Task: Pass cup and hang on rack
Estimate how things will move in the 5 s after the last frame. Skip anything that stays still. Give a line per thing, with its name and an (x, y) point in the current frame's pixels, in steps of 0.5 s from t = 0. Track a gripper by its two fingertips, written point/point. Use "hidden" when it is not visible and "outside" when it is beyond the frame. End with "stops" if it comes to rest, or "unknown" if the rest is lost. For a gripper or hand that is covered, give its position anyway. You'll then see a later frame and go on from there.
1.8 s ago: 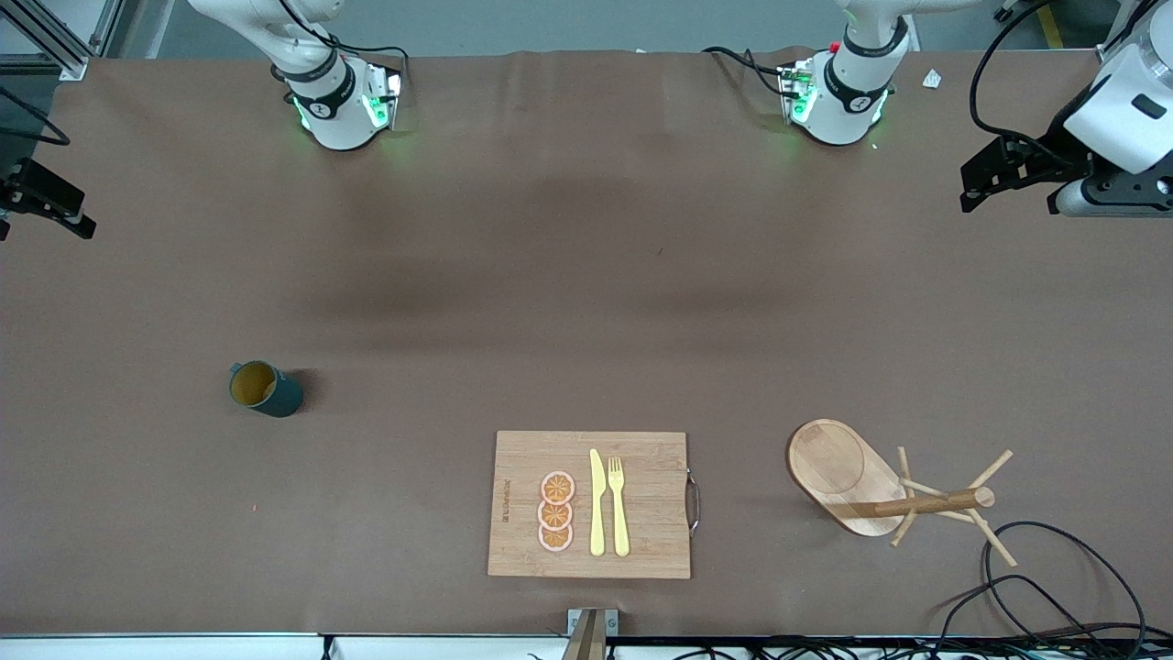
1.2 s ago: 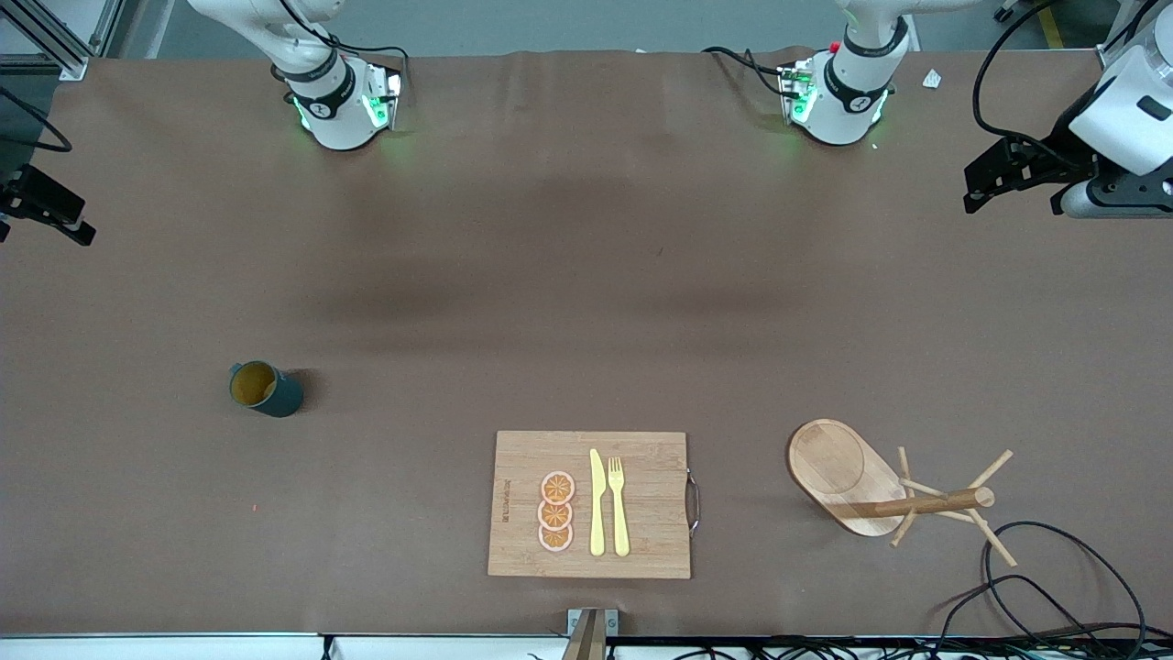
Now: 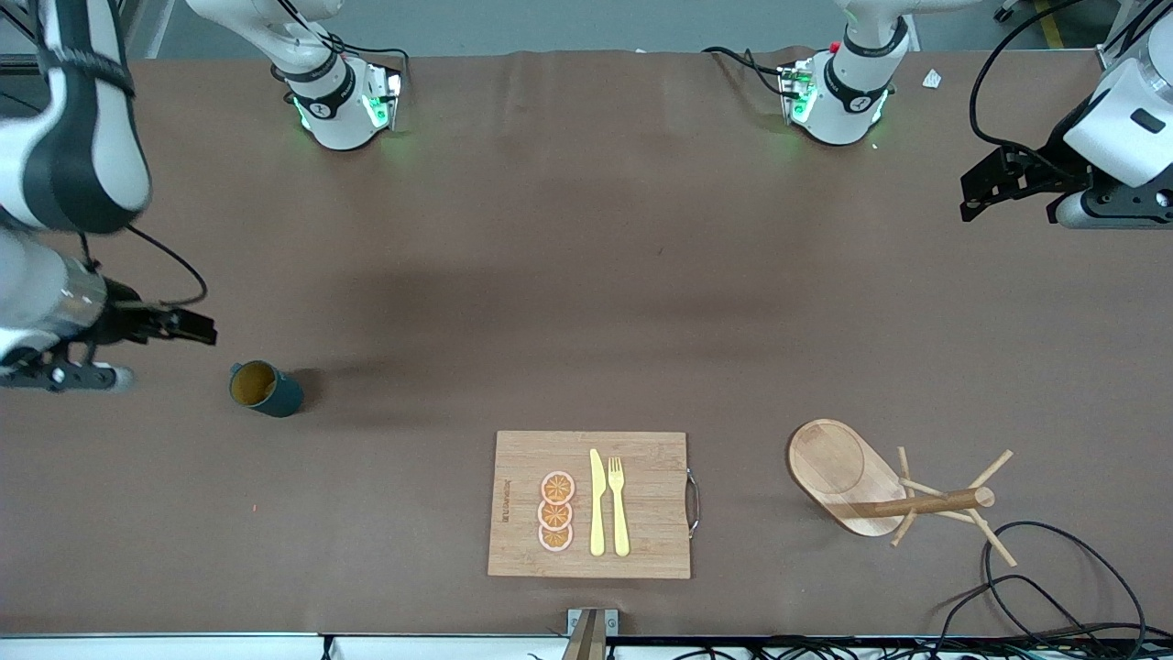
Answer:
dark teal cup: (266, 389) (266, 389) (266, 389) (266, 389) (275, 398) (318, 405) (425, 379) (550, 342) (622, 334) (645, 331) (652, 332)
robot's right gripper: (147, 336)/(209, 337) (197, 383)/(250, 387) (235, 385)/(283, 391) (261, 384)/(288, 387) (280, 393)/(282, 393) (320, 403)/(322, 403) (442, 376)/(444, 376) (569, 325)/(571, 325) (640, 327)/(642, 327) (661, 325)/(663, 325) (660, 327)/(673, 330)

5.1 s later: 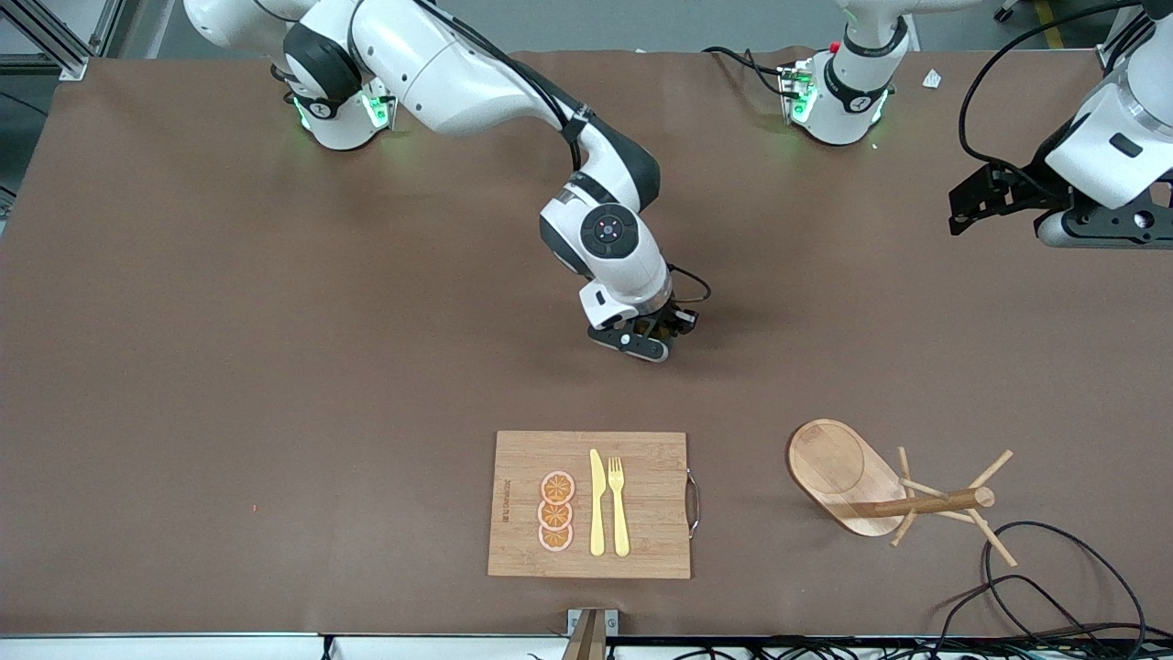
robot's left gripper: (954, 229)/(1031, 232) (914, 233)/(990, 233) (836, 255)/(906, 248) (712, 286)/(776, 267) (616, 302)/(669, 278) (580, 303)/(624, 275) (587, 310)/(625, 279) (596, 306)/(633, 272) (603, 317)/(636, 287) (609, 321)/(637, 295) (614, 321)/(636, 302)
robot's right gripper: (657, 326)/(675, 332) (626, 336)/(675, 353) (462, 413)/(517, 425) (315, 431)/(378, 438) (141, 407)/(212, 409) (25, 316)/(105, 315) (15, 274)/(97, 273) (37, 237)/(116, 238) (40, 234)/(119, 233) (40, 226)/(119, 226) (35, 224)/(115, 225)

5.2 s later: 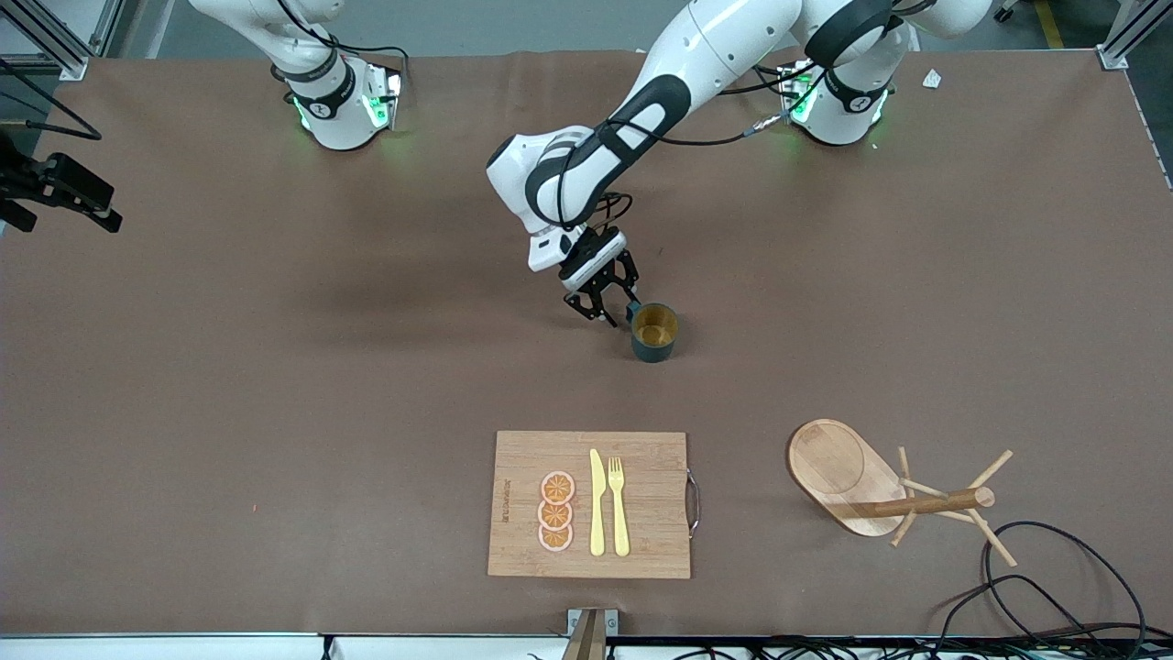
dark teal cup: (653, 332) (653, 332) (653, 332) (647, 336) (650, 351) (675, 383) (712, 397) (755, 421) (791, 441) (821, 459) (838, 473)
robot's left gripper: (615, 323)/(636, 303) (618, 325)/(638, 308) (623, 323)/(638, 311) (627, 322)/(635, 315) (629, 336)/(637, 329) (642, 366)/(651, 358) (669, 373)/(678, 363) (728, 399)/(735, 388) (761, 424)/(764, 411) (813, 447)/(813, 431) (833, 457)/(833, 442)

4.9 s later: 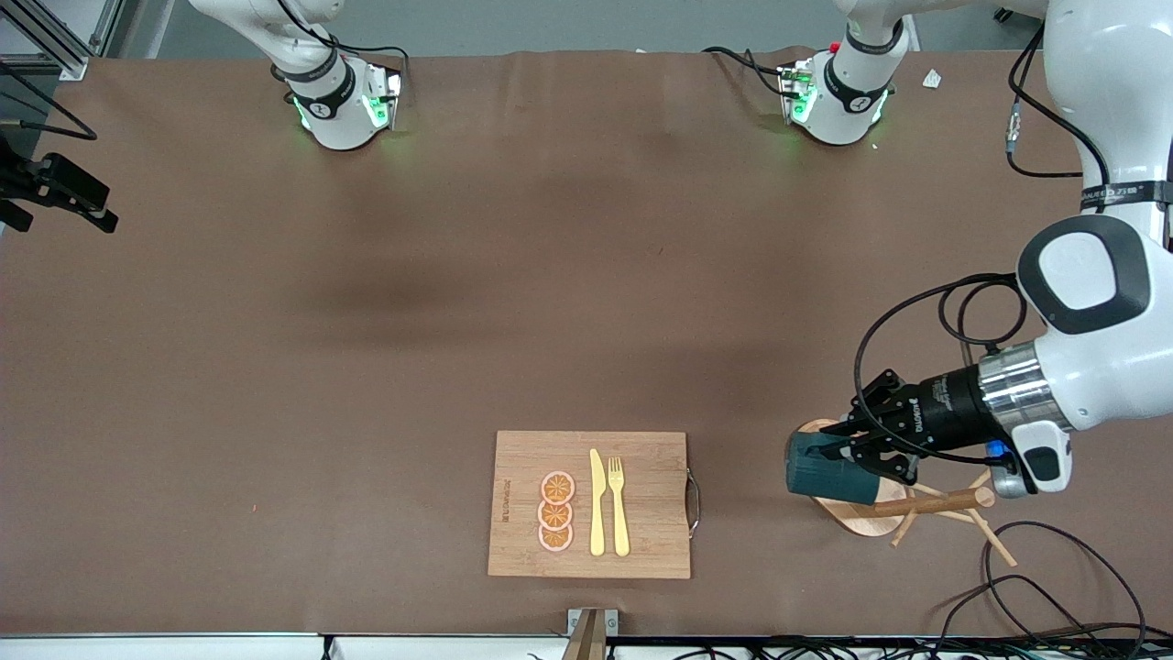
dark teal cup: (832, 469) (854, 482) (855, 480) (867, 482) (880, 487) (890, 491) (901, 495) stops
robot's left gripper: (823, 452)/(823, 438) (851, 464)/(850, 450) (846, 460)/(846, 446) (871, 463)/(869, 450) (892, 471)/(889, 457) (904, 477)/(900, 463) (917, 484)/(912, 469) (916, 481)/(911, 467) (914, 482)/(909, 467) (921, 488)/(911, 462) (937, 505)/(912, 442)

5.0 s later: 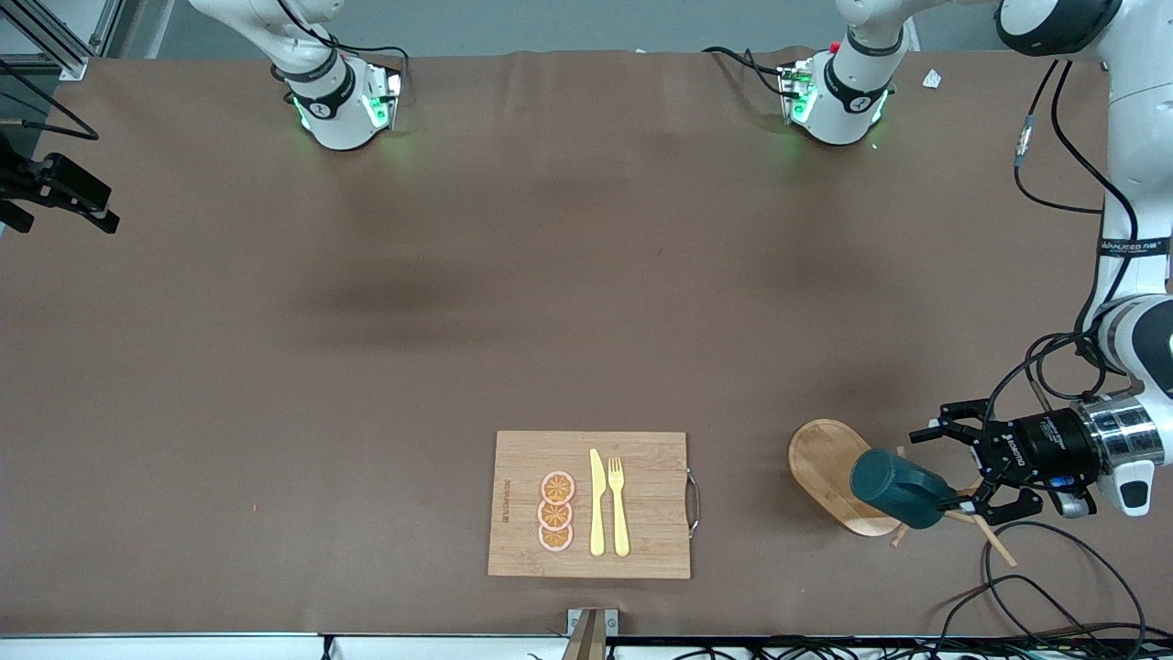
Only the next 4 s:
robot's left gripper: (937, 505)/(912, 442) (922, 484)/(915, 427) (889, 433)/(918, 392) (932, 370)/(990, 349) (985, 318)/(1062, 305) (1012, 270)/(1099, 259) (1022, 232)/(1110, 226) (1013, 214)/(1099, 208) (1007, 202)/(1090, 197)

